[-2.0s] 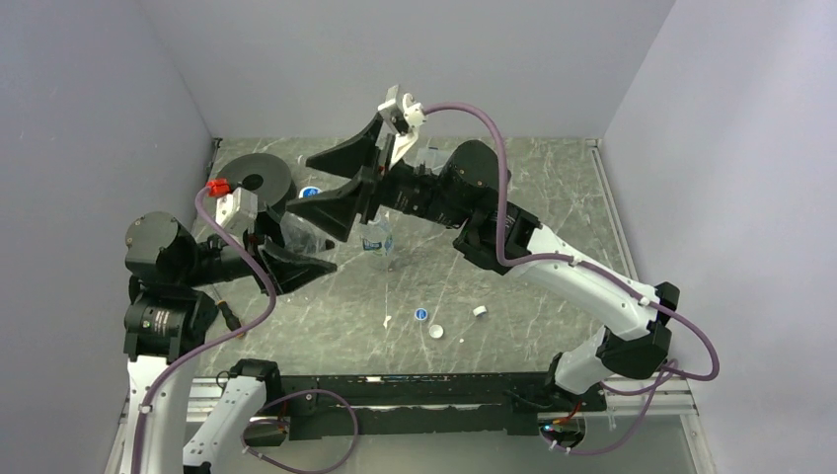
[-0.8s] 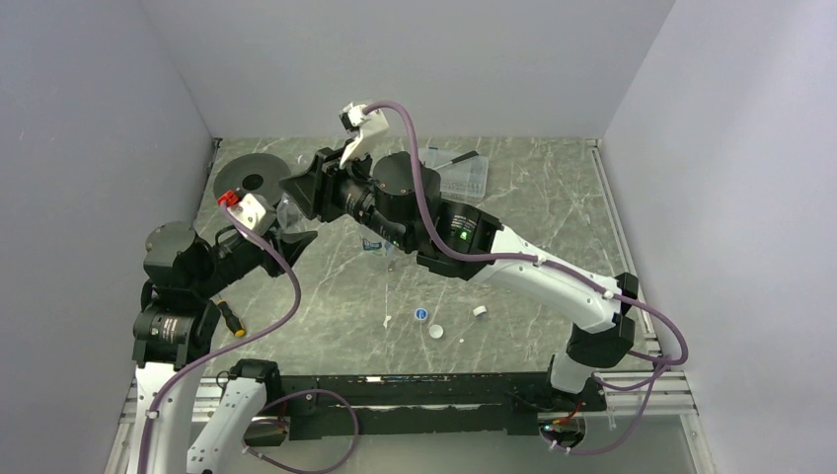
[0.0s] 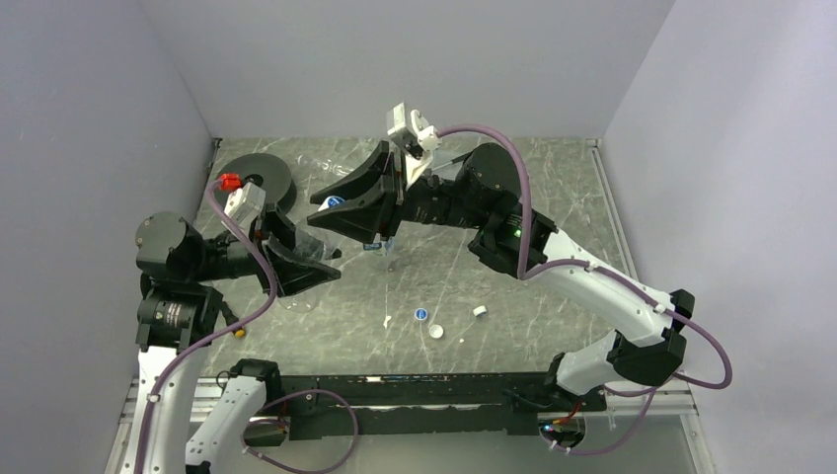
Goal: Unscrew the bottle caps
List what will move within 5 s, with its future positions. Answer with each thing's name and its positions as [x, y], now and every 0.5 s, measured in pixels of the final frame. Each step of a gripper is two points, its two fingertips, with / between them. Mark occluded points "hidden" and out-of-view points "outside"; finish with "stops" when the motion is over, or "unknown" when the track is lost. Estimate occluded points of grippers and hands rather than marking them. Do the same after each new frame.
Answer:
clear plastic bottle: [310, 254] [298, 225] [290, 220] [291, 220] [300, 232] [302, 233] [294, 224] [284, 216] [281, 214] [282, 215] [290, 217]
blue and white bottle cap: [333, 203] [314, 183] hidden hidden [319, 187] [317, 187] hidden hidden hidden hidden hidden
robot's left gripper: [338, 252]/[338, 269] [318, 220]/[328, 235] [306, 214]/[318, 228] [304, 214]/[317, 228] [333, 232]/[338, 247] [337, 249]/[337, 265] [308, 214]/[320, 229] [293, 208]/[307, 220] [291, 208]/[306, 220] [289, 206]/[304, 217] [287, 205]/[323, 236]
robot's right gripper: [310, 215]/[311, 198] [302, 158]/[342, 129] [278, 177]/[313, 160] [287, 170]/[300, 165] [296, 185]/[302, 172] [304, 212]/[306, 175] [297, 157]/[338, 138] [288, 169]/[313, 162] [283, 163]/[307, 160] [273, 165]/[291, 164] [282, 168]/[297, 166]

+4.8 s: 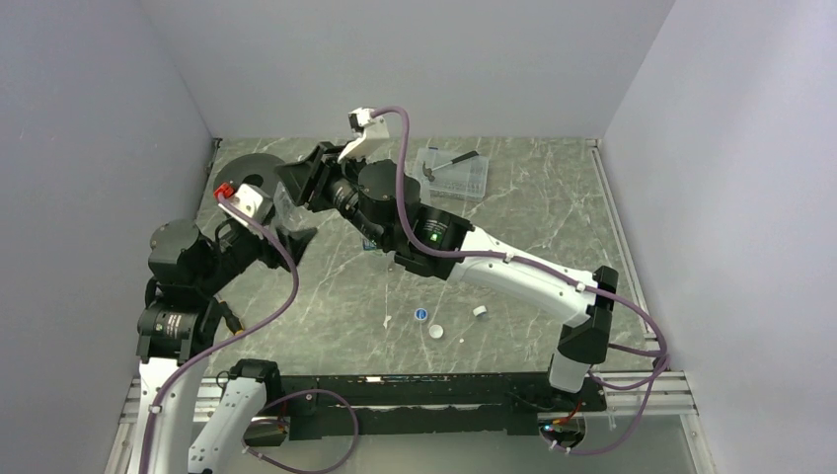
clear plastic bottle: [286, 217] [295, 218] [294, 223] [287, 230] [284, 231] [284, 234] [290, 246] [297, 259] [299, 261] [290, 243] [281, 225]
blue and white bottle cap: hidden hidden [306, 179] [301, 187] hidden hidden hidden hidden [310, 213] hidden hidden
robot's left gripper: [285, 205]/[316, 229] [300, 209]/[323, 235] [309, 207]/[333, 237] [314, 214]/[325, 229] [311, 212]/[323, 227] [311, 212]/[323, 227] [315, 216]/[326, 230] [338, 236]/[339, 253] [337, 250]/[335, 270] [317, 210]/[327, 227] [303, 204]/[317, 219]
robot's right gripper: [279, 167]/[293, 165] [287, 172]/[301, 168] [274, 188]/[287, 182] [271, 188]/[301, 178] [280, 169]/[299, 165] [275, 179]/[294, 175] [277, 178]/[291, 174] [279, 200]/[284, 187] [278, 226]/[278, 207] [283, 151]/[325, 126] [278, 175]/[309, 164]

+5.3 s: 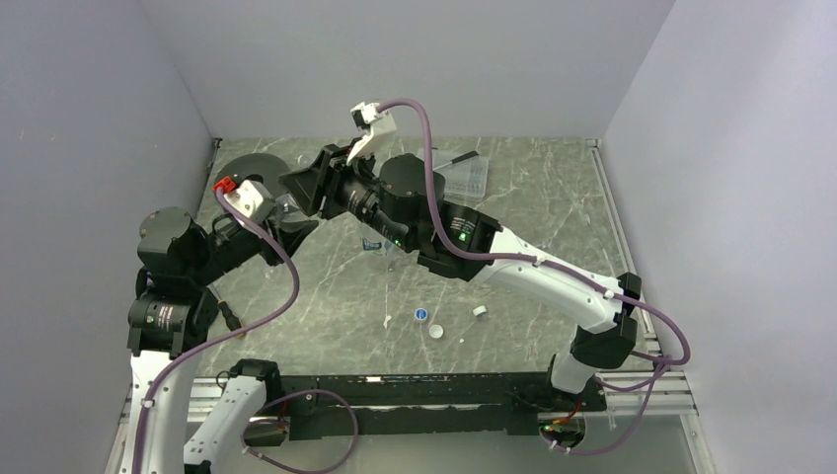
clear plastic bottle: [281, 225] [284, 226] [294, 241] [301, 255] [293, 234] [282, 227] [282, 227] [297, 240] [297, 247] [284, 231] [284, 229]
robot's left gripper: [303, 205]/[317, 220] [303, 205]/[317, 220] [329, 221]/[336, 238] [336, 244]/[335, 264] [323, 218]/[331, 236] [305, 204]/[318, 219] [304, 203]/[317, 219] [331, 230]/[336, 249] [331, 236]/[336, 255] [311, 212]/[323, 229] [307, 206]/[320, 222]
robot's right gripper: [282, 175]/[299, 170] [283, 176]/[297, 172] [290, 189]/[299, 178] [288, 220]/[288, 201] [297, 165]/[333, 130] [279, 183]/[312, 168] [285, 180]/[298, 174] [293, 209]/[298, 195] [297, 201]/[319, 160] [273, 189]/[313, 170] [287, 185]/[301, 180]

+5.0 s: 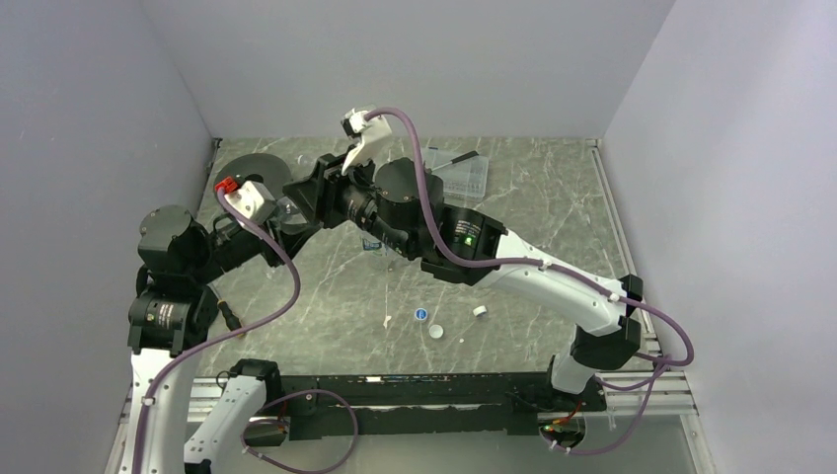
clear plastic bottle: [284, 229] [302, 241] [293, 231] [290, 225] [294, 229] [299, 233] [303, 239] [306, 247] stops
blue and white bottle cap: hidden [315, 198] [310, 187] [307, 181] hidden hidden hidden hidden hidden hidden hidden
robot's left gripper: [307, 207]/[320, 223] [334, 231]/[338, 250] [321, 215]/[331, 232] [305, 203]/[319, 218] [304, 204]/[318, 220] [309, 208]/[322, 224] [334, 240]/[340, 257] [333, 244]/[338, 263] stops
robot's right gripper: [287, 186]/[301, 180] [296, 204]/[302, 190] [301, 181]/[334, 152] [278, 156]/[320, 138] [280, 178]/[300, 171] [283, 181]/[296, 175] [344, 155]/[352, 142] [436, 196]/[447, 192] [445, 269]/[456, 267] [438, 293]/[450, 290] [438, 297]/[462, 293]

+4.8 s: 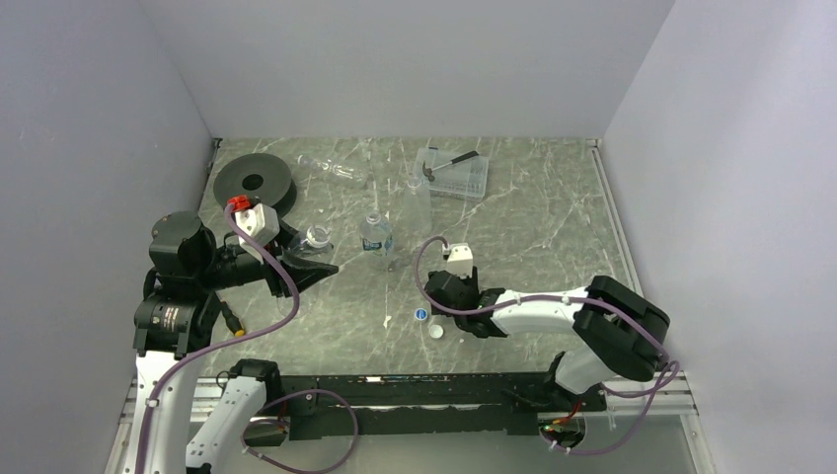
clear plastic bottle: [305, 250] [305, 250] [305, 250] [305, 250] [316, 251] [386, 247] [455, 246] stops
robot's left gripper: [332, 247]/[337, 266] [332, 247]/[337, 266] [332, 249]/[338, 268] [333, 249]/[338, 267] [332, 243]/[340, 272] [328, 241]/[341, 282] [315, 235]/[339, 264] [310, 240]/[336, 268] stops
robot's right gripper: [437, 295]/[460, 292] [430, 275]/[456, 271] [374, 224]/[397, 193] [307, 245]/[324, 208] [298, 233]/[305, 221] [358, 209]/[368, 196] [453, 207]/[466, 201] [465, 206]/[477, 205] [457, 207]/[469, 205] [452, 214]/[472, 210] [448, 214]/[482, 208]

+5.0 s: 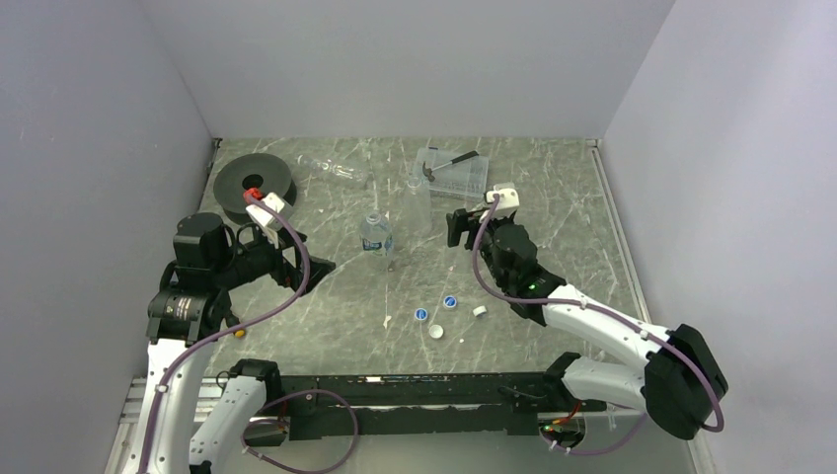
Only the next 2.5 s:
robot's left gripper: [306, 237]/[334, 264] [303, 234]/[333, 256] [289, 254]/[321, 262] [264, 241]/[296, 243] [265, 251]/[298, 253] [270, 241]/[303, 244]
robot's right gripper: [449, 214]/[482, 208] [457, 200]/[498, 195] [535, 187]/[574, 204] [567, 231]/[599, 254] [569, 235]/[599, 260] [542, 228]/[578, 240]

